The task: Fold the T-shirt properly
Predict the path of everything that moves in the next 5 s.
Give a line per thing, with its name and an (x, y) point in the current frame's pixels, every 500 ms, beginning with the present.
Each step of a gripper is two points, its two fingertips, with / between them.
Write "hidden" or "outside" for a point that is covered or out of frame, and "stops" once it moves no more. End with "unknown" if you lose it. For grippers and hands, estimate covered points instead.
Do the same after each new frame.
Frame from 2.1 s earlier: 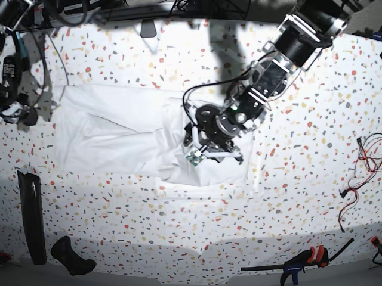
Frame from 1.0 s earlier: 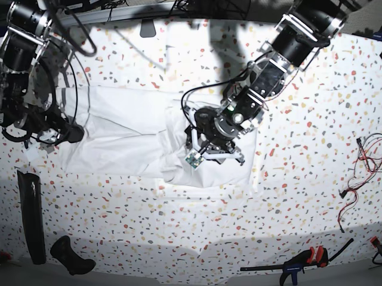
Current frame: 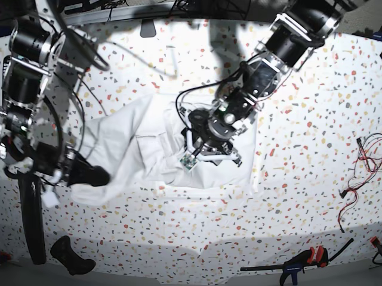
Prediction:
white T-shirt: (173, 146) (188, 155) (203, 164) (203, 164) (216, 162) (242, 160) (242, 168) (240, 171) (239, 165) (241, 158) (242, 152)
robot's left gripper: (202, 143)/(193, 133) (225, 166)/(216, 155) (231, 179)/(221, 169) (260, 193)/(250, 183) (312, 157)/(302, 148) (315, 146)/(305, 137) (300, 136)/(290, 126) (248, 128)/(237, 120) (237, 128)/(225, 119) (222, 128)/(211, 118) (239, 141)/(227, 131)
robot's right gripper: (94, 190)/(94, 189) (142, 207)/(141, 207) (144, 211)/(144, 211) (145, 211)/(144, 211) (181, 209)/(181, 209) (227, 203)/(227, 203) (241, 203)/(240, 203) (245, 211)/(243, 211) (245, 200)/(243, 201) (245, 191)/(244, 191) (250, 178)/(249, 179)

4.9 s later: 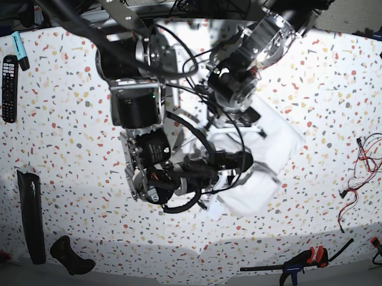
white T-shirt: (242, 152) (241, 153) (241, 152) (243, 146) (244, 145) (244, 148) (244, 148) (245, 143) (247, 138) (243, 141) (233, 145)
robot's left gripper: (234, 131)/(223, 121) (246, 137)/(233, 128) (315, 143)/(304, 134) (352, 155)/(339, 149) (351, 155)/(339, 149) (348, 154)/(335, 148) (309, 143)/(296, 136) (304, 117)/(292, 110) (303, 118)/(291, 111) (280, 146)/(267, 139) (269, 151)/(257, 143)
robot's right gripper: (249, 174)/(248, 174) (250, 179)/(249, 180) (250, 179)/(249, 179) (279, 145)/(271, 151) (303, 166)/(296, 171) (253, 280)/(250, 279) (218, 237)/(205, 241) (257, 165)/(246, 176) (274, 132)/(264, 143) (256, 164)/(245, 174) (193, 228)/(178, 235)

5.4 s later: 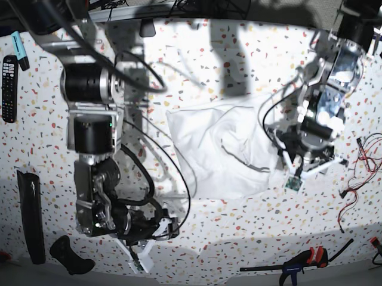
white T-shirt: (224, 149) (226, 149) (228, 149) (226, 150) (222, 148) (216, 143) (211, 141) stops
robot's left gripper: (299, 172)/(285, 166) (256, 114)/(240, 105) (222, 95)/(208, 85) (240, 117)/(228, 109) (265, 142)/(253, 134) (264, 143)/(252, 135) (268, 177)/(255, 170) (186, 170)/(175, 154) (185, 170)/(174, 160) (186, 160)/(176, 151) (180, 153)/(171, 143)
robot's right gripper: (192, 239)/(178, 244) (216, 206)/(203, 214) (226, 204)/(214, 212) (216, 174)/(204, 182) (191, 149)/(180, 157) (196, 120)/(184, 131) (130, 155)/(116, 162) (104, 160)/(90, 165) stops

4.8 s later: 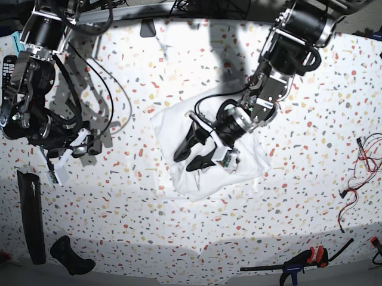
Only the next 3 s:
robot's left gripper: (186, 155)/(176, 146) (179, 165)/(170, 154) (207, 186)/(195, 175) (286, 147)/(274, 137) (328, 81)/(315, 73) (324, 5)/outside outside
robot's right gripper: (105, 160)/(91, 165) (108, 162)/(94, 167) (108, 162)/(94, 167) (105, 136)/(90, 145) (103, 79)/(87, 90) outside/(104, 9) outside

